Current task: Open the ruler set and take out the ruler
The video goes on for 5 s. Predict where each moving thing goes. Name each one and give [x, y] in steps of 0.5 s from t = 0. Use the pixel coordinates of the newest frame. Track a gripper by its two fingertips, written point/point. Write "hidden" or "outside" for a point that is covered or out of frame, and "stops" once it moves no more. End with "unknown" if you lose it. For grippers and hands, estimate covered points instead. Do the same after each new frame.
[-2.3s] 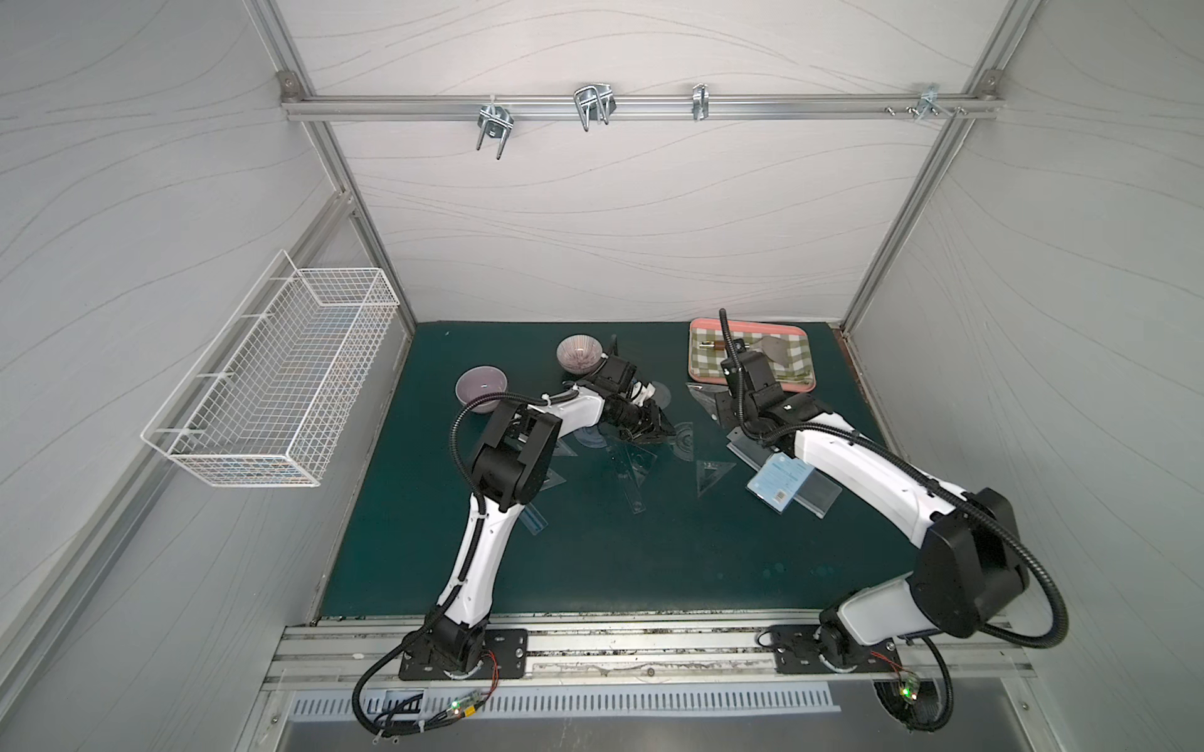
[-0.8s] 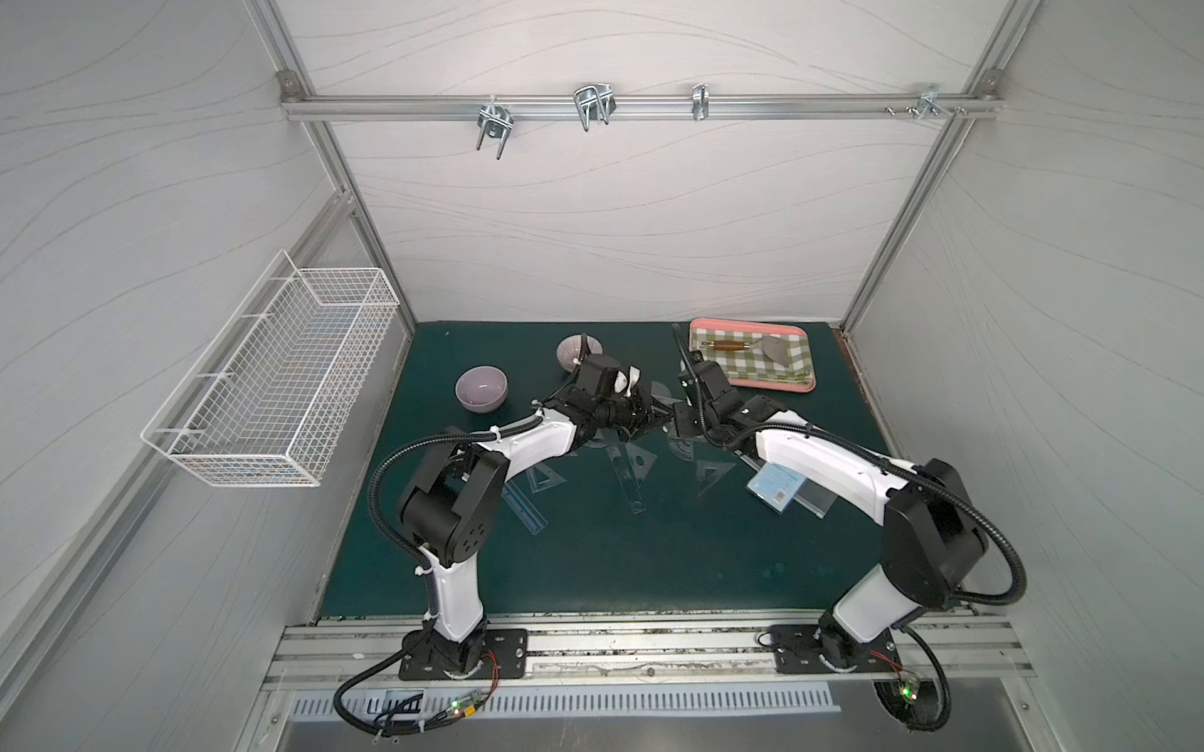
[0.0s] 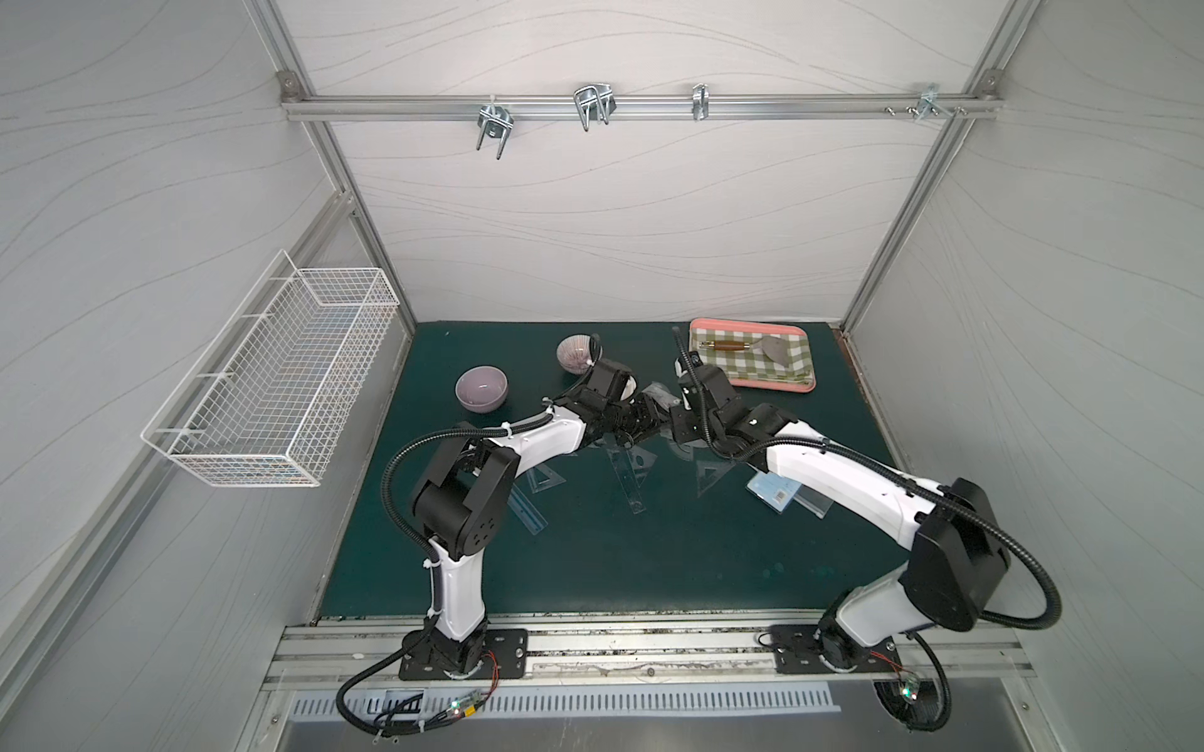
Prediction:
clear plastic ruler pouch: [664, 402] [664, 402] [664, 401] [667, 399] [668, 400] [666, 400] [667, 402] [678, 404] [697, 397] stops
clear long triangle ruler: [662, 404] [662, 404] [662, 403] [665, 401] [666, 402] [664, 402] [663, 406] [668, 426] [673, 464] [677, 508] [676, 506]
clear straight ruler: [666, 408] [666, 408] [666, 406] [669, 405] [670, 406] [668, 406] [668, 407] [679, 408] [697, 401] stops
robot's left gripper: [659, 427]/[671, 418] [660, 414]/[673, 406] [661, 409]/[673, 402] [669, 399]/[676, 394] [668, 410]/[674, 407] [671, 409]/[671, 409] [671, 408]/[671, 408] [653, 415]/[654, 415] [655, 458]/[655, 458] [663, 506]/[663, 506] [655, 506]/[665, 501]
robot's right gripper: [685, 407]/[685, 407] [684, 412]/[684, 412] [685, 412]/[685, 412] [687, 411]/[687, 411] [687, 410]/[687, 410] [689, 411]/[689, 411] [694, 414]/[694, 413] [716, 403]/[716, 403] [727, 396]/[727, 396] [737, 392]/[737, 392] [737, 396]/[737, 396]

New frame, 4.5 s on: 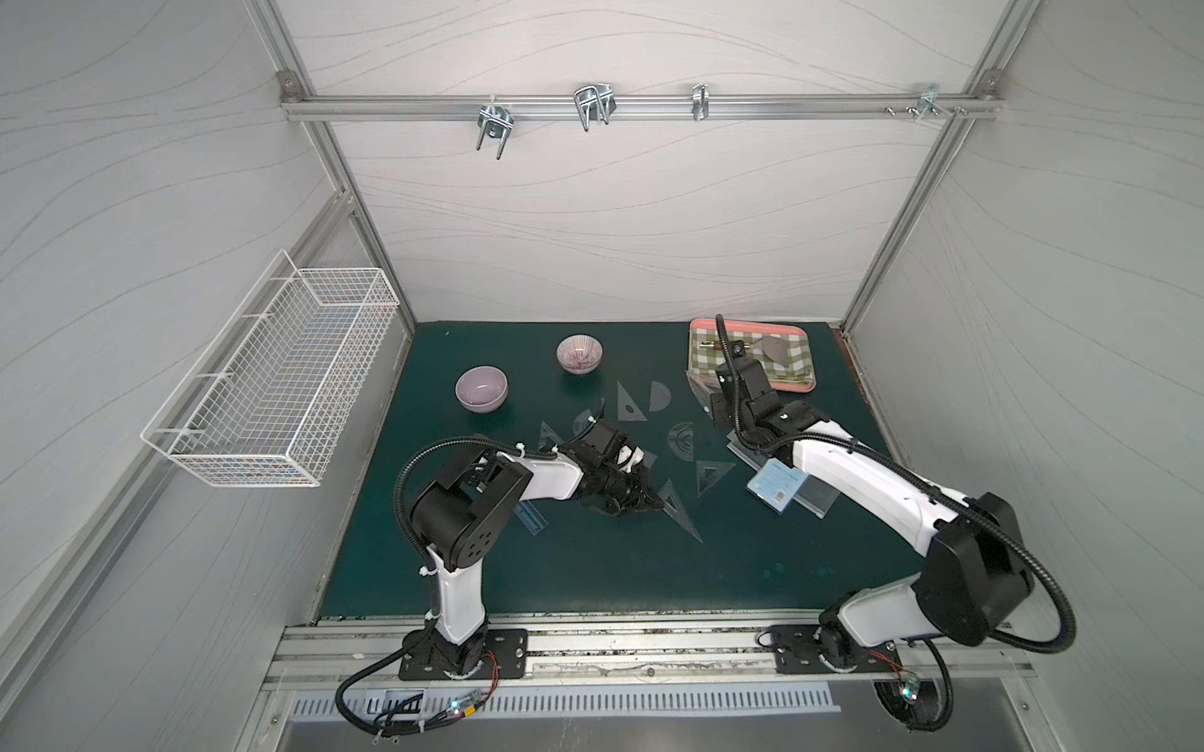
clear plastic ruler pouch: [705, 393] [704, 399] [682, 413] [677, 413] [672, 412] [668, 409] [669, 407] [670, 406] [670, 406] [671, 407] [698, 407]
clear straight ruler: [705, 397] [704, 402] [682, 415] [678, 415] [673, 415] [670, 414] [671, 413] [672, 412] [671, 412] [662, 420] [635, 461]
robot's left gripper: [663, 505]/[663, 505] [656, 507]/[666, 502] [665, 428]/[674, 422] [673, 421]/[675, 418] [672, 425]/[675, 423] [665, 435]/[675, 428] [672, 421]/[680, 416] [683, 426]/[684, 425] [677, 421]/[677, 421] [672, 415]/[672, 415] [633, 450]/[633, 450]
robot's right gripper: [737, 392]/[737, 392] [738, 396]/[738, 396] [709, 412]/[710, 412] [696, 415]/[696, 415] [691, 411]/[691, 411] [686, 414]/[686, 414] [683, 420]/[683, 420] [684, 419]/[684, 419] [691, 422]/[691, 422] [696, 427]/[696, 427] [726, 407]/[726, 407]

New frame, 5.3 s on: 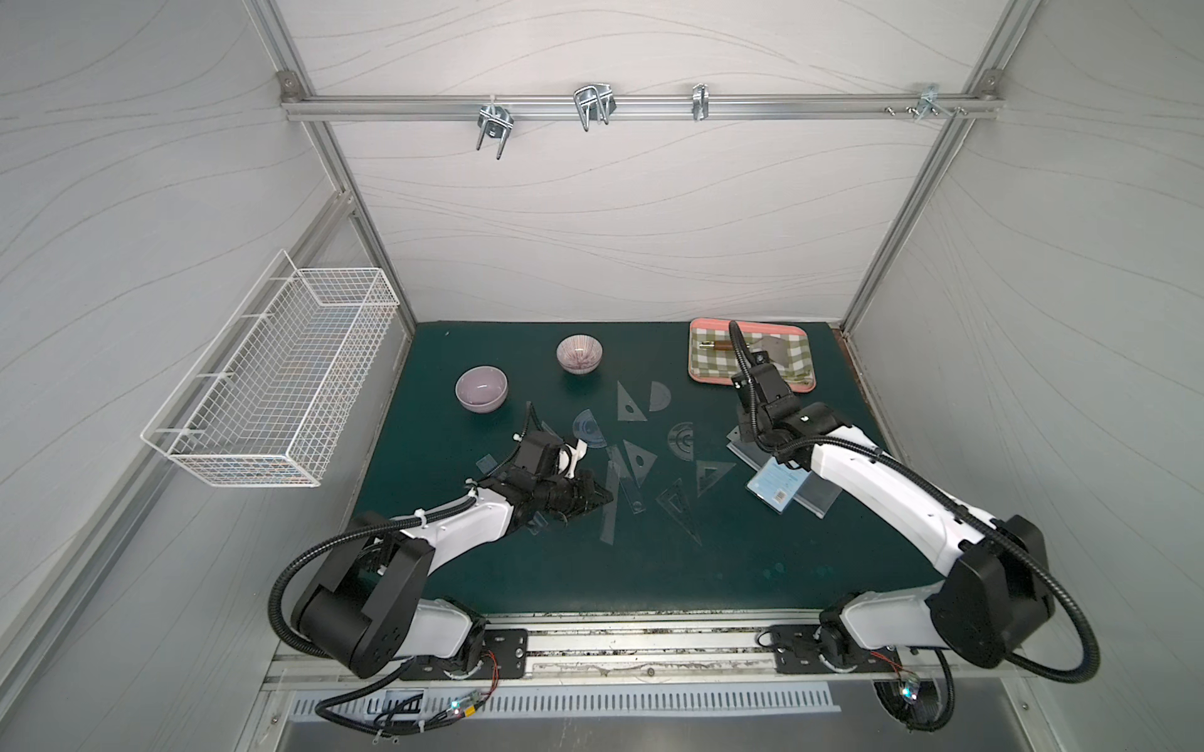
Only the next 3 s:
clear plastic ruler pouch: [747, 404] [758, 419] [745, 446] stops
robot's left gripper: [611, 496]/[611, 496] [603, 503]/[604, 503] [582, 493]/[609, 480] [473, 440]/[510, 418] [461, 422]/[506, 416] [458, 445]/[502, 439] unknown
robot's right gripper: [769, 408]/[769, 408] [792, 435]/[792, 435] [750, 451]/[789, 445] [742, 423]/[786, 423] [760, 415]/[803, 414] [765, 434]/[808, 435] unknown

